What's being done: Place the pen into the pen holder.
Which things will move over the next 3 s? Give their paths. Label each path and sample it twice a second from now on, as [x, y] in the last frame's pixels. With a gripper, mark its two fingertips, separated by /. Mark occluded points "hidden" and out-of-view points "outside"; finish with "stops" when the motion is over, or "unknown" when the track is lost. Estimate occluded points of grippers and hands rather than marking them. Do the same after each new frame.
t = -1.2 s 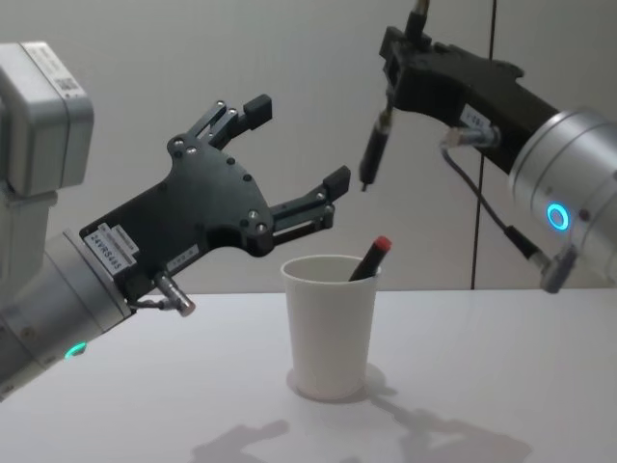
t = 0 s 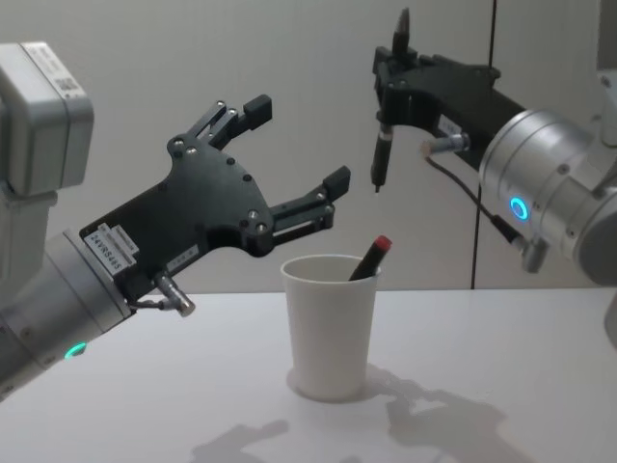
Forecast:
black pen: [391, 99] [369, 154] [333, 314] [323, 315] [344, 318] stops
right gripper: [385, 53]/[408, 55] [359, 84]/[385, 83] [330, 105]/[372, 100] [305, 102]/[381, 96] [301, 100]/[385, 93] stops

